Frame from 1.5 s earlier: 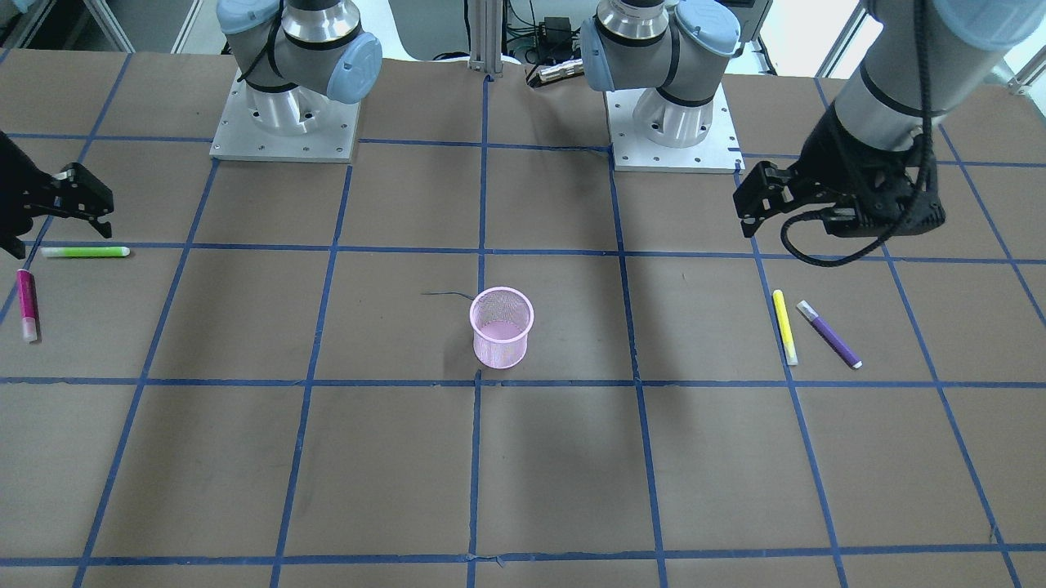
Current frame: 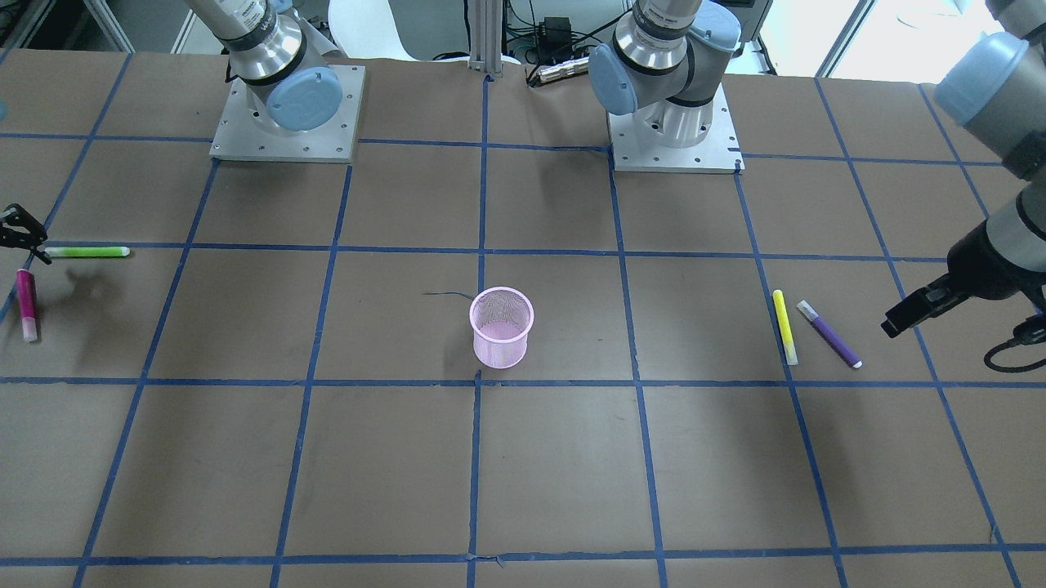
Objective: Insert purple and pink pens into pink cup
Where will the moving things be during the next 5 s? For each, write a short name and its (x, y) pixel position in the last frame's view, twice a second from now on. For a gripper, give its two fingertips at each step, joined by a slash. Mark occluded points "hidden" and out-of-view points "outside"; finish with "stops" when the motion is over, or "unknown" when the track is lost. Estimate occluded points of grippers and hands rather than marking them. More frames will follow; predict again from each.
pink pen: (28, 305) (28, 305) (29, 304) (34, 308) (50, 325) (110, 330) (251, 313) (393, 296) (489, 287) (495, 296) (501, 304)
purple pen: (829, 335) (829, 335) (829, 335) (829, 335) (829, 335) (837, 334) (862, 330) (886, 327) (904, 326) (908, 328) (912, 330)
robot's left gripper: (937, 308)/(886, 332) (934, 336)/(895, 364) (901, 345)/(868, 376) (879, 353)/(846, 382) (870, 357)/(843, 380) (862, 359)/(839, 378) (852, 364)/(846, 369) (908, 363)/(901, 368) (937, 357)/(929, 363) (945, 358)/(936, 364) (955, 369)/(944, 374)
robot's right gripper: (48, 262)/outside (46, 273)/(6, 291) (37, 278)/(13, 289) (25, 281)/(14, 286) (27, 298)/(13, 303) (136, 313)/(122, 317) (298, 287)/(284, 289) (450, 256)/(438, 255) (514, 240)/(503, 237) (523, 248)/(512, 244) (520, 257)/(509, 252)

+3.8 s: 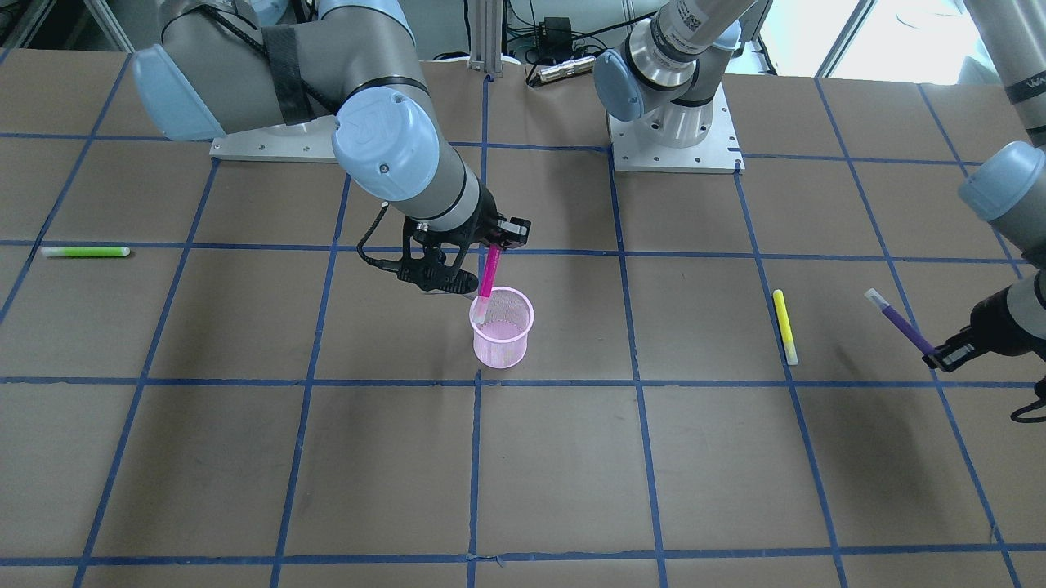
pink pen: (487, 284) (493, 293) (499, 301) (503, 309) (506, 316) stops
purple pen: (902, 325) (906, 327) (910, 329) (876, 330) (808, 329) (722, 328) (604, 328) (574, 330) (546, 332) (517, 333) (512, 333)
robot's left gripper: (934, 358)/(926, 364) (941, 357)/(932, 363) (955, 365)/(945, 371) (945, 375)/(933, 379) (894, 370)/(882, 375) (751, 368)/(738, 373) (633, 358)/(620, 363) (583, 346)/(571, 352) (547, 343)/(536, 348) (537, 348)/(526, 354) (531, 348)/(519, 354)
robot's right gripper: (501, 242)/(490, 240) (523, 244)/(513, 241) (521, 254)/(510, 250) (525, 270)/(490, 255) (444, 301)/(381, 285) (294, 276)/(217, 275) (281, 267)/(201, 271) (279, 275)/(198, 281) stops

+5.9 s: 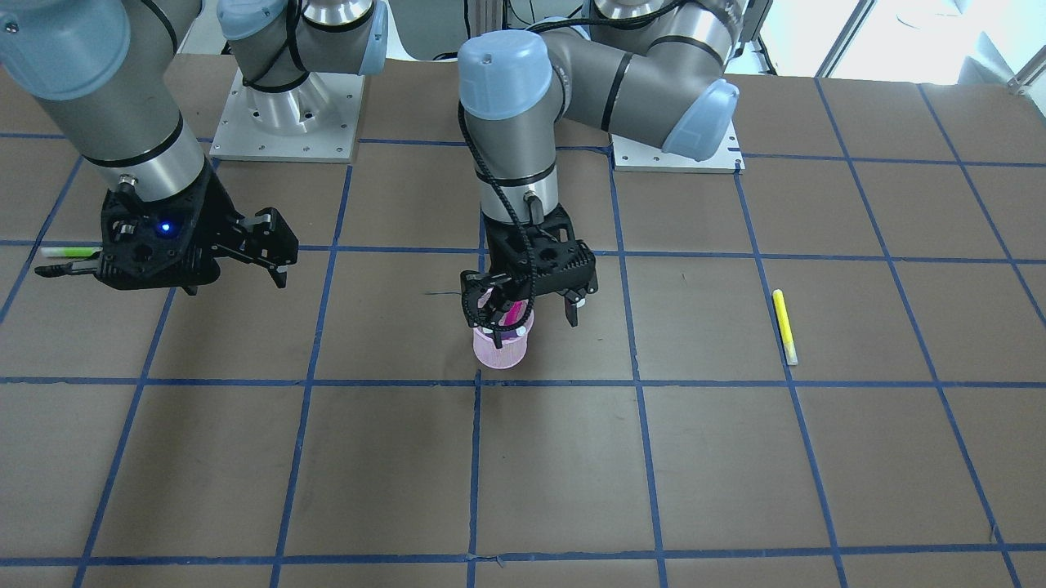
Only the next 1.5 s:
robot's left gripper: (566, 323)/(499, 342) (659, 326)/(587, 335) (739, 281)/(667, 284) (767, 239)/(693, 239)
robot's right gripper: (282, 281)/(202, 287) (278, 275)/(196, 280) (280, 233)/(194, 238) (280, 219)/(193, 223)

